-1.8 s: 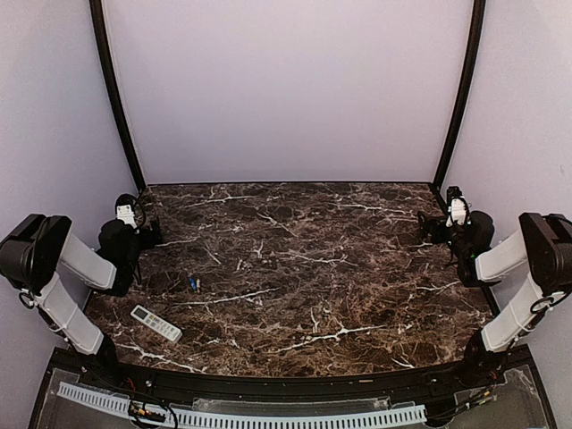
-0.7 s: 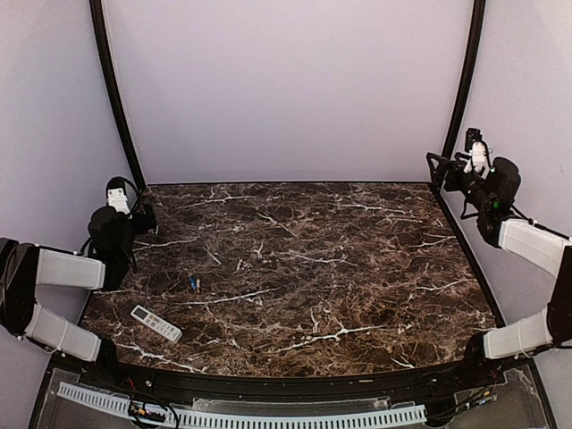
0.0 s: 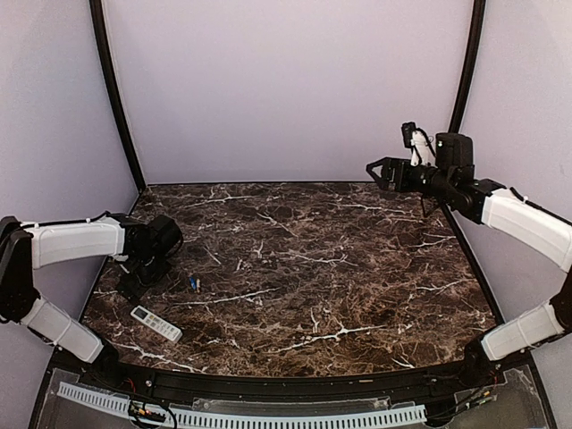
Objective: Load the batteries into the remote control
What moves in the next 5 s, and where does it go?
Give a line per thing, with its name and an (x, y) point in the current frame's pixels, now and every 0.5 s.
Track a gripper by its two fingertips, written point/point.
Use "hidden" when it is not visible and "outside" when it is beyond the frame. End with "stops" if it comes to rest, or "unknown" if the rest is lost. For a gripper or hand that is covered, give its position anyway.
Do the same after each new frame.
white remote control: (156, 324) (156, 324) (156, 324) (164, 304) (217, 220) (252, 196) (269, 184) (273, 174) (277, 166) (273, 168) (270, 166)
robot's left gripper: (134, 299)/(156, 274) (130, 325)/(145, 301) (142, 320)/(151, 307) (149, 302)/(157, 292) (210, 193)/(221, 190) (265, 157)/(269, 165) (265, 151)/(266, 161) (265, 150)/(271, 164) (264, 150)/(276, 158) (272, 155)/(280, 159) (273, 155)/(276, 156)
robot's right gripper: (369, 167)/(396, 168) (365, 183)/(393, 183) (372, 190)/(400, 190) (375, 187)/(404, 187) (328, 177)/(342, 160) (278, 211)/(279, 186) (269, 210)/(267, 196) (268, 203)/(270, 194) (275, 187)/(284, 176) (273, 196)/(283, 183) (270, 203)/(291, 176)

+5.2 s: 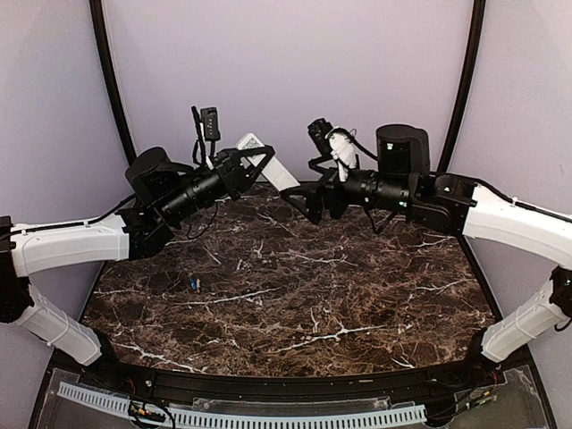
white remote control: (269, 164) (263, 149) (259, 142) (261, 144) (265, 149) stops
white battery cover: (285, 181) (283, 163) (281, 154) (285, 156) (289, 164) (289, 164) (291, 164) (297, 168) stops
robot's left gripper: (268, 149)/(272, 150) (255, 127)/(258, 128) (250, 120)/(253, 121) (253, 122)/(255, 123) (257, 127)/(259, 128) (260, 129)/(262, 131) (255, 125)/(257, 126) (261, 131)/(263, 133) stops
robot's right gripper: (282, 194)/(309, 165) (287, 162)/(301, 153) (272, 156)/(274, 153) (280, 166)/(280, 162) (287, 186)/(288, 169) (272, 166)/(277, 160) (273, 156)/(272, 154) (282, 168)/(282, 162) (285, 181)/(289, 166) (301, 182)/(304, 174) (306, 179)/(307, 176)

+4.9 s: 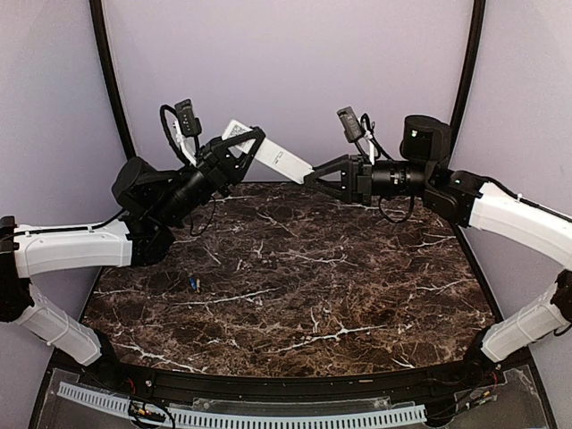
white remote control: (267, 152) (265, 151) (266, 151) (266, 152) (264, 156) (246, 154) (216, 149) (209, 149) (208, 150) (220, 158) (233, 166)
white battery cover: (295, 168) (294, 167) (291, 165) (290, 166) (291, 171) hidden hidden hidden hidden hidden (358, 265)
robot's left gripper: (259, 130)/(261, 132) (258, 130)/(260, 132) (258, 130)/(261, 132) (259, 132)/(262, 134) (258, 133)/(261, 135) (241, 130)/(246, 131) (206, 131)/(212, 131) (202, 133)/(208, 133) (201, 135)/(207, 134) (218, 143)/(224, 142) (235, 153)/(239, 153)
robot's right gripper: (306, 180)/(307, 176) (306, 177)/(307, 176) (306, 176)/(306, 176) (301, 179)/(301, 179) (300, 178)/(300, 178) (320, 169)/(320, 169) (363, 209)/(363, 209) (361, 267)/(363, 264) (358, 281)/(362, 272) (296, 193)/(326, 161) (241, 196)/(258, 165)

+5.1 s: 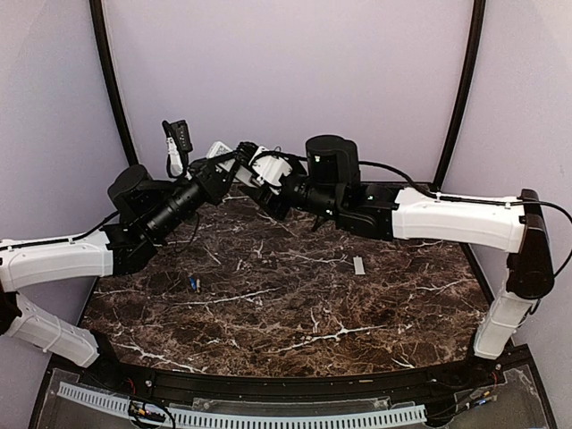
white remote control: (237, 169) (249, 187) (274, 226) (289, 255) (300, 280) (305, 291) stops
blue battery: (192, 282) (192, 282) (192, 282) (192, 282) (192, 282) (192, 282) (190, 284) (189, 284) hidden (228, 177) (242, 170)
robot's left gripper: (237, 154)/(241, 154) (236, 152)/(240, 152) (197, 155)/(225, 149) (168, 217)/(189, 204) (174, 273)/(188, 263) (183, 286)/(193, 279) (187, 285)/(193, 281) (187, 284)/(189, 282) (182, 248)/(184, 247) (223, 178)/(225, 177) (243, 170)/(244, 171)
robot's right gripper: (240, 188)/(252, 167) (241, 181)/(249, 167) (274, 220)/(281, 208) (306, 295)/(311, 285) (306, 302)/(313, 288) (305, 304)/(313, 289) (305, 303)/(312, 288) (305, 303)/(313, 287) (295, 283)/(305, 264) (254, 194)/(270, 170) (240, 185)/(250, 171)

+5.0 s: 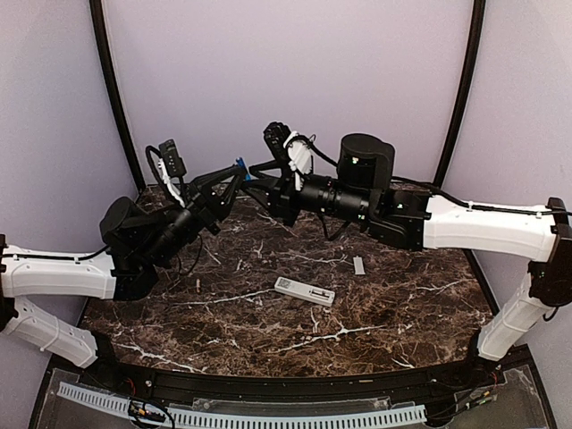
blue battery: (243, 169) (245, 168) (246, 169) (255, 182) (279, 216) (280, 192) (281, 174) (283, 176) (283, 177) (278, 186) (274, 194)
robot's left gripper: (243, 168)/(244, 169) (245, 168)/(246, 169) (246, 169)/(248, 170) (248, 175)/(260, 194) (255, 196)/(261, 229) (267, 191)/(273, 212) (273, 163)/(280, 173) (283, 171)/(285, 174) (286, 174)/(287, 176) (274, 178)/(276, 180) (276, 189)/(278, 192)
robot's right gripper: (240, 184)/(249, 171) (242, 182)/(248, 176) (247, 179)/(249, 177) (258, 198)/(259, 195) (283, 224)/(283, 220) (284, 193)/(285, 189) (283, 187)/(284, 184) (283, 188)/(284, 185) (281, 192)/(284, 184) (300, 210)/(311, 180) (297, 175)/(308, 162)

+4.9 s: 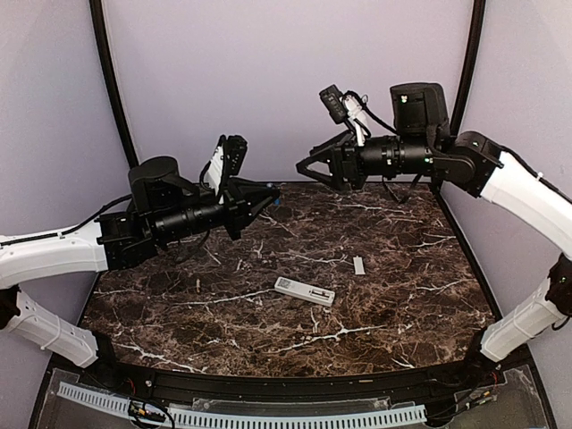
blue battery: (273, 195) (279, 192) (281, 194) (281, 193) (281, 184) (286, 174) (289, 176) (290, 176) (290, 178) stops
robot's left gripper: (275, 189)/(278, 192) (283, 188)/(285, 190) (286, 192)/(288, 194) (287, 191)/(288, 193) (280, 187)/(286, 202) (283, 180)/(285, 189) (290, 172)/(291, 179) (291, 173)/(292, 176) (292, 172)/(294, 178) (294, 175)/(295, 180) (294, 175)/(296, 183)
robot's right gripper: (298, 168)/(310, 155) (296, 206)/(301, 193) (281, 208)/(284, 197) (282, 205)/(283, 203) (280, 197)/(281, 195) (284, 190)/(284, 187) (285, 190)/(286, 188) (286, 192)/(286, 189) stops

